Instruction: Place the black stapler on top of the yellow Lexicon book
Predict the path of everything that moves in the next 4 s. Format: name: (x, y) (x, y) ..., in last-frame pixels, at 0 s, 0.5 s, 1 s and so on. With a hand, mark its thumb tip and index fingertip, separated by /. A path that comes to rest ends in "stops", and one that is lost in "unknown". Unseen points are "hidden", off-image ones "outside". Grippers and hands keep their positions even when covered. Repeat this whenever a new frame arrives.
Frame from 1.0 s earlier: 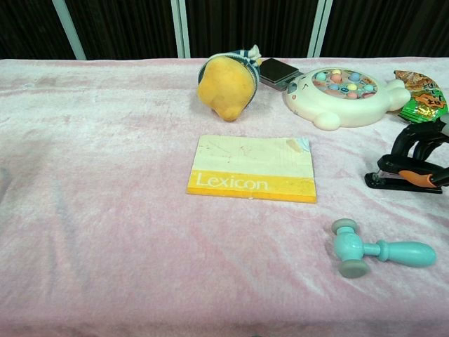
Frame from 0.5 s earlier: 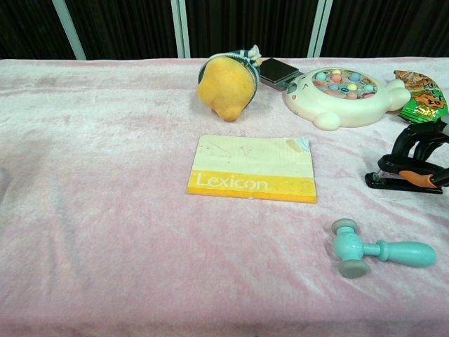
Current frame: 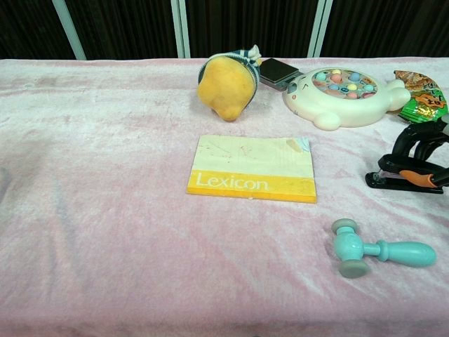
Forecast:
black stapler: (407, 175) (404, 174) (378, 150) (328, 128) (275, 140) (263, 148) stops
five-fingered robot hand: (402, 173)/(396, 159) (399, 172)/(394, 157) (369, 147)/(365, 132) (315, 123)/(313, 111) (261, 135)/(259, 124) (248, 146)/(247, 133) (247, 147)/(245, 133) (254, 144)/(246, 113) (262, 138)/(254, 93)

